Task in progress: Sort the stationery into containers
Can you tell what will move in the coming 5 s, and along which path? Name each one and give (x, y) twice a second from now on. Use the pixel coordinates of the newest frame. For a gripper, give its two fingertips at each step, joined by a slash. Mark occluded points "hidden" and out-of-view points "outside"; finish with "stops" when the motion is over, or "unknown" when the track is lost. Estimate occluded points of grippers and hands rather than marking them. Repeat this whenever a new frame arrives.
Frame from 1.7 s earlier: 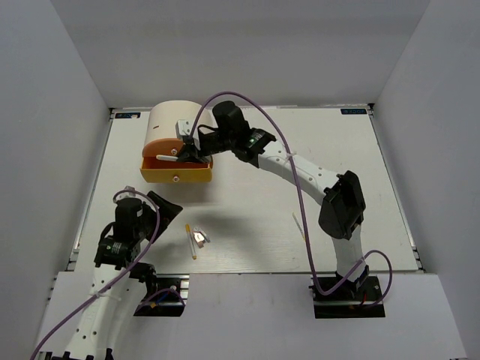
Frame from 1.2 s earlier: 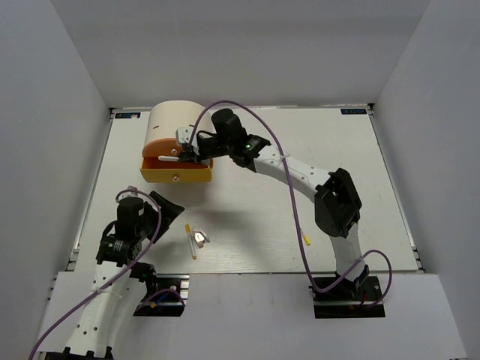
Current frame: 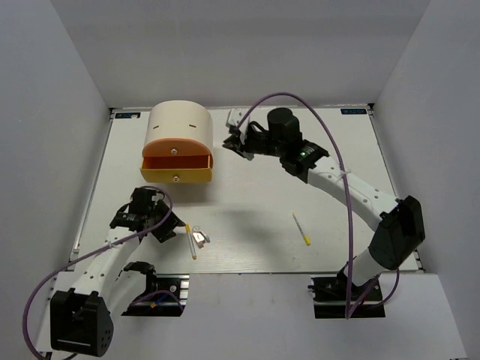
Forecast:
white marker with orange cap: (191, 241) (191, 241) (191, 241) (190, 243) (190, 251) (195, 208) (193, 164) (181, 148) (180, 154) (182, 158) (182, 161)
robot's left gripper: (175, 233)/(184, 224) (180, 234)/(190, 226) (182, 232)/(190, 227) (187, 232)/(191, 229) (183, 240)/(185, 239) (190, 199)/(192, 197) (181, 155)/(182, 153) (168, 145)/(169, 143) (168, 152)/(168, 150) (169, 157)/(169, 155) (170, 162)/(171, 155)
robot's right gripper: (222, 145)/(223, 143) (250, 155)/(251, 152) (259, 159)/(261, 156) (263, 157)/(265, 154) (264, 157)/(266, 154) (265, 157)/(267, 154) (269, 163)/(272, 159) (271, 162)/(273, 159) (273, 161)/(275, 158) stops

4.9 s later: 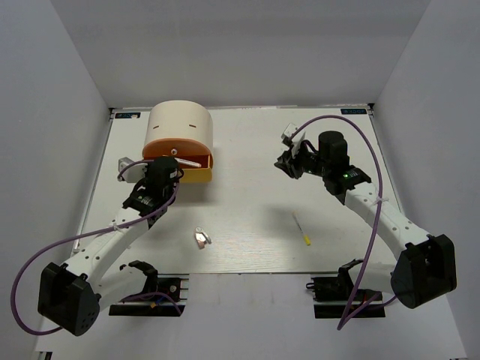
white marker with yellow cap: (301, 229) (301, 229) (301, 229) (302, 228) (299, 216) (269, 178) (215, 143) (189, 154) hidden hidden hidden
robot's left gripper: (170, 160)/(170, 157) (169, 165)/(170, 151) (169, 167)/(181, 151) (164, 195)/(181, 180) (163, 204)/(179, 189) (165, 209)/(181, 194) (166, 210)/(182, 194) (166, 211)/(182, 196) (167, 210)/(182, 194) (174, 196)/(186, 187) (174, 190)/(187, 181)
robot's right gripper: (275, 163)/(278, 159) (276, 179)/(282, 171) (289, 218)/(295, 212) (299, 223)/(306, 218) (301, 220)/(303, 219) (267, 166)/(267, 165) (208, 143)/(208, 141) (185, 150)/(184, 148) (186, 154)/(185, 150) (200, 151)/(200, 142) (245, 150)/(245, 148)

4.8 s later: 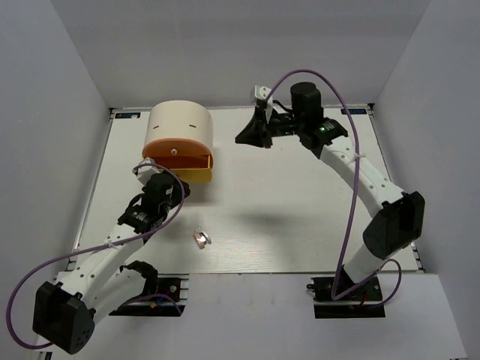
robot's left gripper: (174, 192)/(186, 184) (175, 187)/(188, 178) (172, 181)/(183, 173) (172, 180)/(182, 171) (173, 176)/(182, 167) (175, 174)/(183, 164) (174, 173)/(182, 163) (175, 183)/(185, 171) (182, 202)/(191, 191) (178, 200)/(182, 189) (179, 187)/(181, 180)
robot's right gripper: (234, 140)/(234, 140) (258, 154)/(259, 152) (264, 156)/(265, 154) (267, 157)/(267, 155) (268, 158)/(269, 156) (269, 160)/(270, 158) (270, 161)/(270, 158) (270, 165)/(271, 160) (272, 170)/(273, 167) (276, 171)/(277, 168) (278, 171)/(279, 168)

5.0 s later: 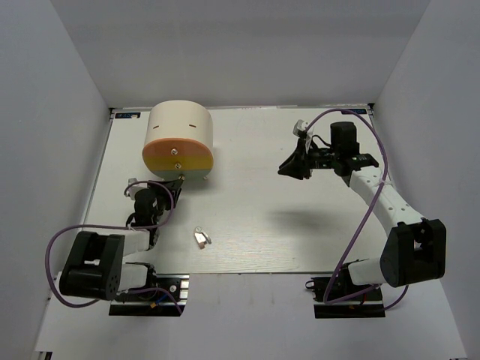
robot's left gripper: (179, 187)/(181, 179) (180, 185)/(181, 178) (180, 181)/(181, 175) (180, 178)/(181, 174) (179, 184)/(180, 180) (177, 202)/(181, 188) (172, 198)/(181, 183) (158, 224)/(170, 206) (149, 231)/(161, 210) stops
robot's right gripper: (278, 171)/(279, 168) (279, 170)/(280, 167) (279, 171)/(280, 168) (279, 173)/(280, 170) (279, 175)/(280, 169) (272, 189)/(274, 170) (254, 214)/(252, 204) (220, 240)/(219, 235) (194, 241)/(200, 227) (196, 244)/(205, 231) (202, 238)/(206, 231)

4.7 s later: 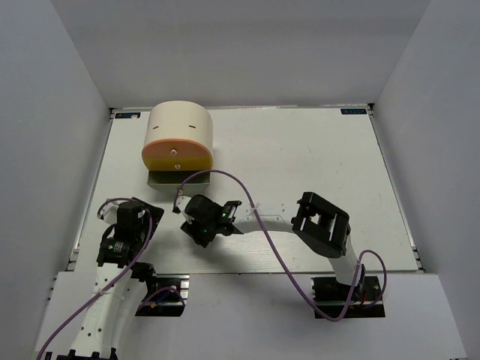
robot's left gripper: (149, 231)/(160, 210) (149, 230)/(160, 209) (152, 230)/(162, 209) (154, 230)/(163, 210) (154, 230)/(164, 209) (159, 226)/(168, 207) (173, 215)/(179, 203) (179, 202)/(184, 194) (182, 190)/(186, 182) (182, 186)/(184, 178) (183, 182)/(185, 174)
robot's right gripper: (197, 241)/(203, 233) (203, 227)/(206, 219) (200, 186)/(203, 178) (197, 178)/(200, 170) (196, 183)/(200, 172) (194, 184)/(199, 168) (201, 169)/(207, 155) (236, 171)/(240, 165) (246, 170)/(251, 163) (250, 173)/(255, 165) (251, 172)/(257, 165)

